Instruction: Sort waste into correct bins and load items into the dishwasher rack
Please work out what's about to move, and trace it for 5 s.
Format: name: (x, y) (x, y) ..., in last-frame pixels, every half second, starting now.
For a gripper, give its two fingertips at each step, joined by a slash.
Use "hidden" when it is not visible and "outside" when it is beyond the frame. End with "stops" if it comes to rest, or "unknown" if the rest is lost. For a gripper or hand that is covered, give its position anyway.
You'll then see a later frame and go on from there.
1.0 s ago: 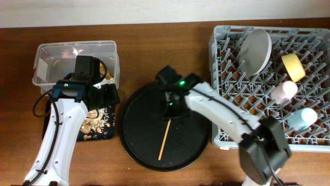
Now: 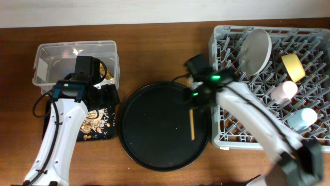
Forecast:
wooden chopstick: (191, 111) (209, 107) (219, 105) stops
robot's left gripper: (92, 106)/(115, 98) (92, 106)/(115, 98) (89, 112)/(116, 103) (96, 126)/(124, 123) (96, 127)/(124, 124) (96, 127)/(124, 124) (96, 127)/(123, 125) (95, 127)/(123, 125) (94, 127)/(122, 125) (84, 113)/(112, 112) (89, 119)/(116, 118)
robot's right gripper: (188, 107)/(188, 107) (231, 95)/(232, 95) (235, 98)/(249, 99) (237, 121)/(265, 121) (238, 121)/(266, 121) (238, 121)/(267, 122) (234, 113)/(261, 110) (231, 114)/(257, 111) stops

